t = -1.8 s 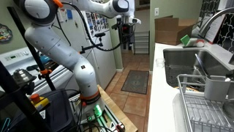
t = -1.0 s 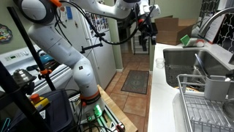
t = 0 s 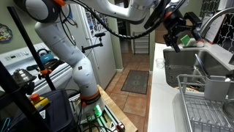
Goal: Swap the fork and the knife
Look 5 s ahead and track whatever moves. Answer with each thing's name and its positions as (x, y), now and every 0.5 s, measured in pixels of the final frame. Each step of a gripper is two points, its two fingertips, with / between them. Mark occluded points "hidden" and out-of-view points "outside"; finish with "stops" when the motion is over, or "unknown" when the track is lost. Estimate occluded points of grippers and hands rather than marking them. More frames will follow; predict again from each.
silver-handled knife: (205, 71) (205, 71) (205, 71) (205, 71) (207, 71) (208, 70) (210, 70) (213, 69) (217, 67) (222, 63) (228, 60)
wire dish rack with gray utensil holder: (211, 107) (211, 107) (211, 107) (211, 107) (212, 107) (213, 108) (213, 108) (215, 109) (216, 111) stops
gripper: (199, 39)/(179, 51) (204, 52)/(182, 58) (208, 56)/(187, 62) (209, 61)/(195, 65) (204, 64)/(203, 64) (203, 62)/(203, 62) (203, 61)/(202, 61) (204, 59)/(203, 60) (205, 56)/(204, 56) (207, 51)/(207, 51) (213, 51)/(212, 51)

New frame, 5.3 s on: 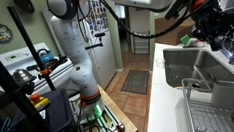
gripper: (219, 50)/(218, 50) (221, 47)/(220, 47) (227, 54)/(226, 54) outside/(233, 59) outside outside outside outside outside outside outside

